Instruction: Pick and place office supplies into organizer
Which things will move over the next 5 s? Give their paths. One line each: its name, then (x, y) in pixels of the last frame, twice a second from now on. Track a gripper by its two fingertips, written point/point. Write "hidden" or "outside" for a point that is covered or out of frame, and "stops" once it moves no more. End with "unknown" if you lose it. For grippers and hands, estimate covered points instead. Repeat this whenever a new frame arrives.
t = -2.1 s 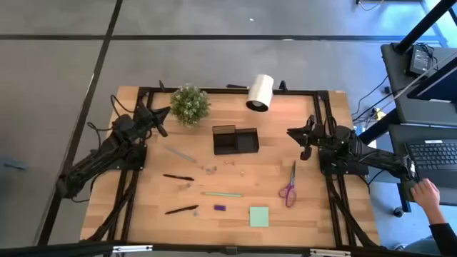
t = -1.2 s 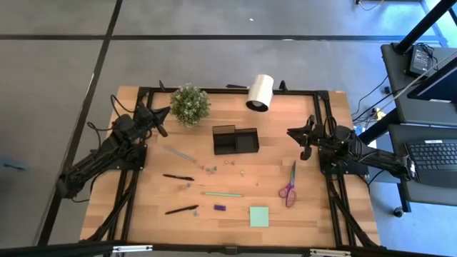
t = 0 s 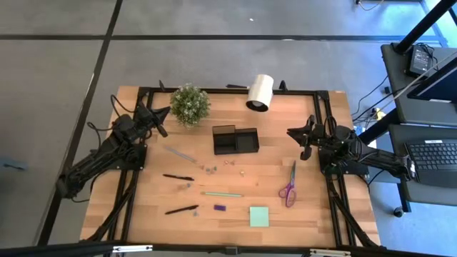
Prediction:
robot's left gripper: (171, 108)/(171, 108) (171, 108)/(171, 108) (171, 108)/(171, 108) (171, 108)/(171, 108) (171, 108)/(171, 108) (171, 108)/(171, 108) (171, 109)/(172, 109) (170, 107)/(172, 110) (168, 109)/(170, 113) (178, 120)/(177, 127) (218, 147)/(216, 154)

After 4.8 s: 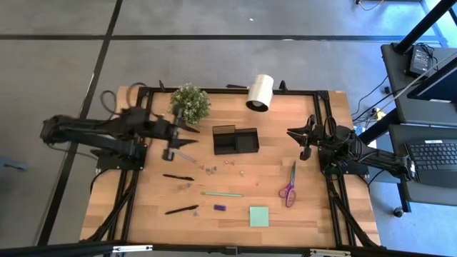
robot's left gripper: (202, 134)/(200, 142) (229, 168)/(228, 175) (228, 199)/(228, 205) (222, 204)/(222, 210) (220, 203)/(220, 210) (221, 201)/(221, 207) (224, 206)/(223, 212) (223, 207)/(222, 214) (219, 212)/(218, 218) (219, 210)/(218, 214) (221, 211)/(221, 215)

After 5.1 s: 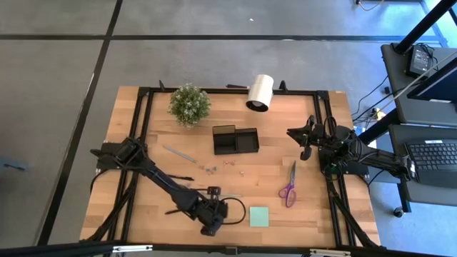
robot's left gripper: (223, 210)/(223, 214) (234, 173)/(235, 176) (230, 146)/(231, 149) (227, 143)/(228, 146) (227, 144)/(228, 147) (228, 144)/(228, 147) (227, 145)/(229, 149) (227, 147)/(228, 152) (204, 159)/(204, 165) (191, 162)/(190, 167) (194, 162)/(192, 166)

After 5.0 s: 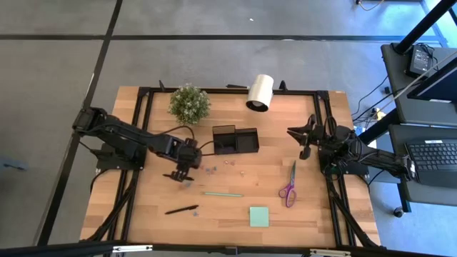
robot's left gripper: (194, 162)/(192, 166) (196, 160)/(194, 164) (194, 163)/(192, 167) (194, 163)/(192, 166) (193, 164)/(192, 165) (193, 164)/(193, 165) (201, 160)/(201, 160) (214, 130)/(214, 131) (222, 113)/(222, 114) (232, 117)/(232, 118) (234, 124)/(234, 124)

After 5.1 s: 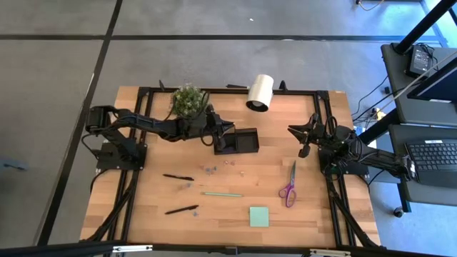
robot's left gripper: (234, 124)/(234, 125) (232, 125)/(233, 126) (233, 123)/(234, 125) (234, 143)/(234, 149) (215, 182)/(214, 189) (207, 189)/(206, 195) (205, 192)/(204, 198) (204, 192)/(203, 198) (203, 193)/(203, 196) (203, 194)/(203, 194) (210, 193)/(210, 193)

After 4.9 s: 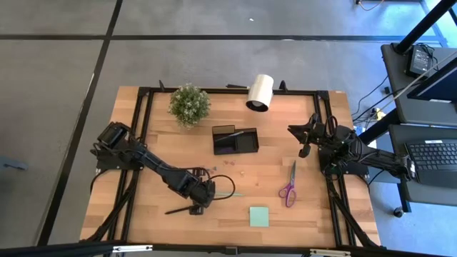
mint green pencil: (224, 193) (240, 181) (249, 164) (253, 150) (255, 141) (257, 139) (258, 140) (258, 140) (257, 139) (256, 136) (256, 133)
robot's left gripper: (207, 193)/(207, 194) (222, 181)/(222, 181) (231, 152)/(231, 152) (238, 134)/(238, 135) (239, 124)/(239, 124) (243, 123)/(242, 123) (244, 124)/(243, 124) (244, 124)/(243, 124) (244, 124)/(243, 124) (242, 118)/(242, 118) (242, 117)/(242, 117)
robot's right gripper: (288, 129)/(289, 126) (288, 128)/(288, 127) (289, 127)/(289, 127) (290, 127)/(290, 127) (290, 131)/(288, 130) (292, 129)/(290, 126) (284, 128)/(283, 125) (264, 128)/(264, 124) (251, 129)/(252, 125) (248, 132)/(249, 128) (249, 131)/(249, 129)

